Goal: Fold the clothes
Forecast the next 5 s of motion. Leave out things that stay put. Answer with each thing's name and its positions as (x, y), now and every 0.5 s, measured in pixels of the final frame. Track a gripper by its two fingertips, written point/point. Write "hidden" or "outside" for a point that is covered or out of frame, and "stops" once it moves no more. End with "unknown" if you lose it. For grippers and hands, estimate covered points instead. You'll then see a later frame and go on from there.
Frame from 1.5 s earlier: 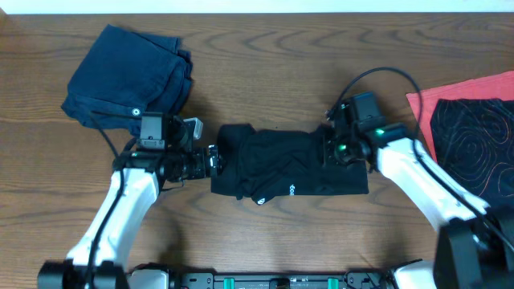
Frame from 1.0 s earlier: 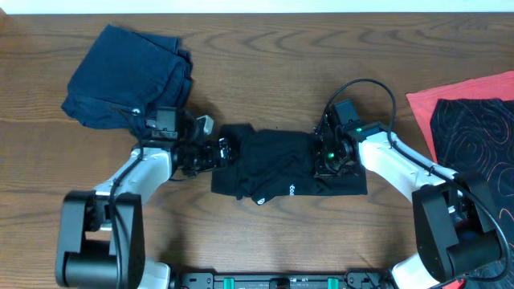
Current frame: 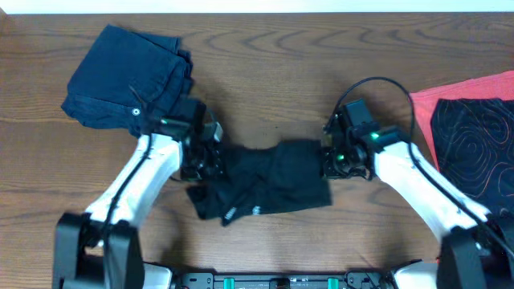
black garment: (265, 179) (267, 177) (270, 174) (270, 174) (273, 175) (278, 174) (285, 171) (291, 170) (290, 171) stops
robot's left gripper: (221, 172)/(222, 172) (242, 149)/(248, 149) (280, 163)/(304, 167) (242, 140)/(275, 141) (228, 152)/(261, 155) (231, 150)/(264, 154) (232, 154)/(265, 158) (236, 172)/(268, 175) (257, 203)/(258, 203) (238, 207)/(254, 207) (262, 157)/(270, 159)
robot's right gripper: (322, 168)/(322, 168) (323, 169)/(323, 169) (326, 171)/(326, 171) (313, 172)/(324, 173) (309, 169)/(323, 171) (305, 160)/(324, 159) (331, 151)/(339, 151) (321, 157)/(330, 157) (299, 188)/(305, 186) (332, 191)/(336, 191) (307, 133)/(307, 133)

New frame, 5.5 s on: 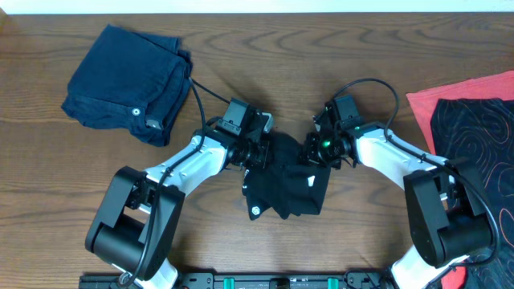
black garment: (287, 175) (286, 175) (288, 174) (289, 173) (289, 172) (289, 172) (290, 172) (290, 172) (286, 158) (248, 91) (135, 53)
robot's left gripper: (268, 157)/(273, 158) (246, 153)/(262, 154) (253, 188)/(262, 188) (257, 157)/(266, 157) (237, 142)/(251, 140) (223, 150)/(240, 149) (252, 161)/(268, 162) (269, 161)/(283, 164) (280, 158)/(281, 158) (241, 64)/(242, 64) (104, 45)/(105, 43)
robot's right gripper: (299, 160)/(299, 160) (303, 156)/(305, 156) (281, 136)/(283, 135) (312, 163)/(312, 163) (323, 168)/(323, 168) (312, 159)/(312, 159) (307, 162)/(307, 162) (307, 162)/(307, 162) (316, 175)/(316, 175) (340, 147)/(340, 147) (338, 154)/(338, 154)

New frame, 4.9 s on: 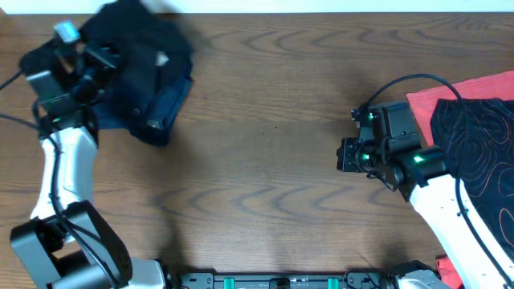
black garment: (137, 48) (128, 74) (124, 81) stops
robot's left gripper: (117, 41)/(118, 39) (113, 92)/(115, 79) (76, 121)/(92, 93) (128, 138)/(168, 135) (137, 162)/(184, 168) stops
robot's right gripper: (338, 152)/(338, 152) (338, 160)/(338, 160) (338, 160)/(338, 160) (337, 132)/(345, 131) (338, 133)/(379, 126) (328, 144)/(366, 133) (342, 122)/(385, 112) (352, 166)/(395, 155) (346, 170)/(386, 160) (346, 170)/(386, 160) (342, 174)/(380, 164)

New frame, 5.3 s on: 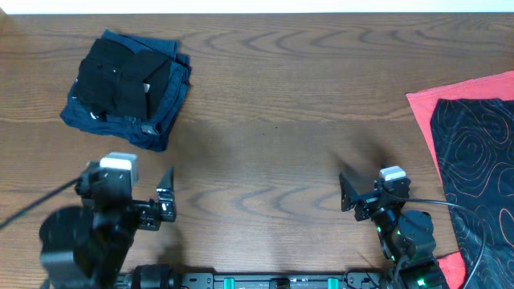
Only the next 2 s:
robot's left gripper: (117, 158)/(170, 165) (113, 167)/(169, 173) (134, 162)/(181, 167) (145, 165)/(188, 170) (145, 165)/(188, 170)

